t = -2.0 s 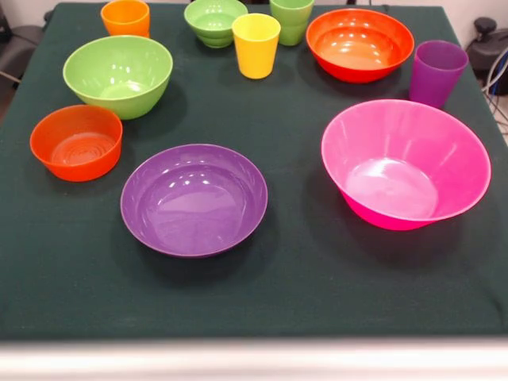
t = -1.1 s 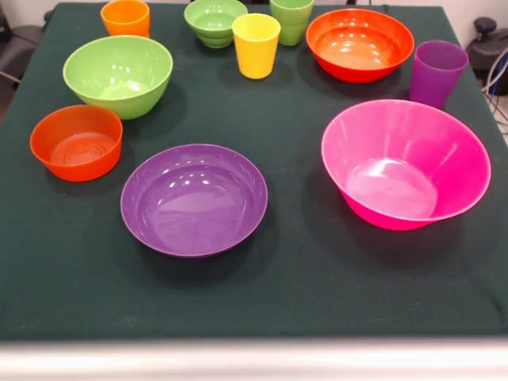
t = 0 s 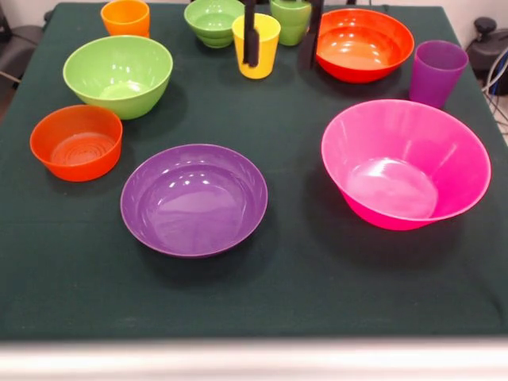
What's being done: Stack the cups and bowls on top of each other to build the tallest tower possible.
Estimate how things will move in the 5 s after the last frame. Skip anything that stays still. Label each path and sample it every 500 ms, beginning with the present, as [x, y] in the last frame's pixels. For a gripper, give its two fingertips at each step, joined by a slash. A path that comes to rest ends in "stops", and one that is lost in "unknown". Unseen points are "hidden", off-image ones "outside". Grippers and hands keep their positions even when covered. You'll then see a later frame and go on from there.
purple bowl: [194, 201] [194, 201] [194, 201] [194, 201] [194, 201] [194, 201] [194, 201] [206, 192] [190, 201] [193, 197] [197, 172]
robot gripper: [251, 65]/[306, 68] [242, 109]/[293, 111] [239, 148]/[285, 151] [238, 171]/[283, 173] [235, 169]/[282, 171] [229, 177]/[278, 179] [236, 191]/[281, 193] [247, 196]/[282, 196] [248, 199]/[268, 200] [250, 189]/[269, 189] [248, 156]/[266, 156]

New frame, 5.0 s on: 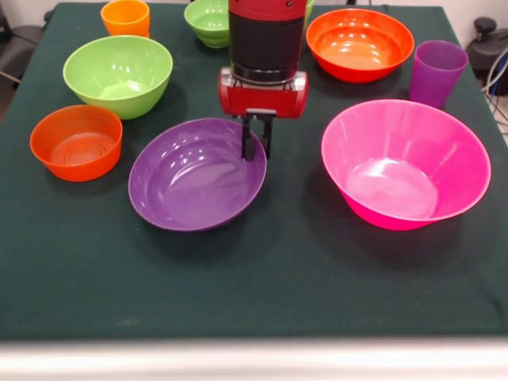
purple bowl: [197, 175] [200, 150] [203, 130] [210, 112] [221, 97] [228, 91] stops
robot gripper: [248, 159]/[266, 159] [248, 136]/[265, 136] [249, 118]/[265, 118] [254, 102]/[269, 103] [265, 90]/[280, 91] [274, 82]/[297, 83] [287, 71]/[321, 73] [300, 47]/[341, 50] [310, 22]/[355, 26] [344, 37]/[395, 41] [380, 65]/[434, 72]

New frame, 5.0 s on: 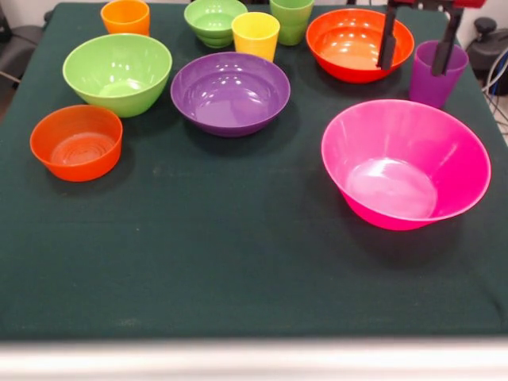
large pink bowl: [405, 164] [405, 164] [405, 164] [405, 164] [405, 164] [399, 164] [393, 164] [392, 164] [388, 165] [382, 171] [404, 169]
robot gripper: [383, 68]/[438, 75] [398, 106]/[452, 112] [418, 125]/[469, 132] [443, 133]/[491, 140] [455, 145]/[502, 153] [461, 159]/[490, 164] [462, 166]/[481, 169] [463, 167]/[481, 170] [461, 166]/[480, 169] [448, 156]/[467, 159] [451, 137]/[469, 141]

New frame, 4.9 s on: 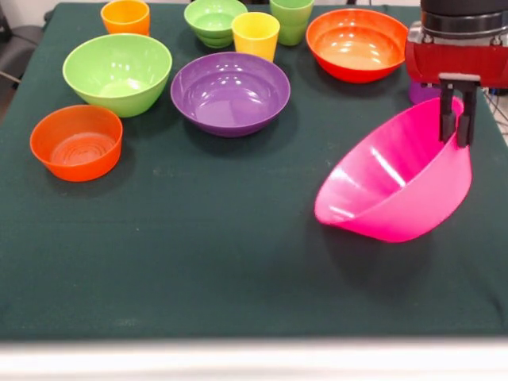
large pink bowl: [399, 172] [422, 158] [452, 152] [480, 153] [499, 153] [503, 154] [505, 157] [506, 157] [506, 145] [499, 150] [484, 173]
robot gripper: [446, 141]/[464, 146] [470, 119]/[489, 121] [494, 107]/[506, 107] [503, 110]/[506, 106] [506, 114]/[506, 106] [506, 122]/[506, 112] [506, 128]/[506, 118] [506, 117]/[506, 106] [506, 91]/[506, 80] [506, 88]/[506, 76] [497, 110]/[506, 97]

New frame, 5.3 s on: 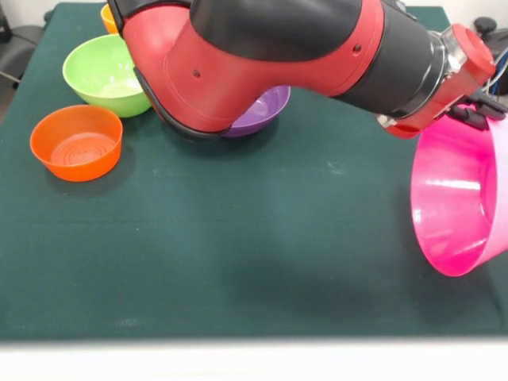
large pink bowl: [475, 189] [479, 197] [482, 201] [480, 199] [475, 194] [461, 190] [450, 194] [439, 194] [428, 198] [413, 202] [373, 218]
robot gripper: [487, 127]/[506, 114] [497, 138]/[506, 125] [503, 144]/[506, 131] [498, 144]/[506, 130] [484, 141]/[505, 128] [441, 151]/[462, 137] [407, 164]/[429, 148] [392, 171]/[412, 155] [378, 181]/[397, 164] [357, 186]/[376, 170] [300, 212]/[328, 190]

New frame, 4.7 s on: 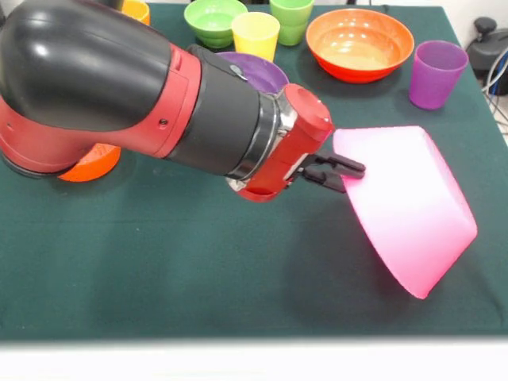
large pink bowl: [406, 203] [352, 228] [339, 241] [336, 246] stops
robot gripper: [346, 188]/[365, 171] [270, 229]/[303, 202] [197, 238]/[236, 216] [164, 220]/[209, 201] [190, 201]/[237, 183] [238, 178]/[284, 163] [288, 142]/[333, 132] [346, 117]/[394, 111] [407, 118]/[456, 113] [436, 136]/[483, 131] [432, 154]/[478, 151]

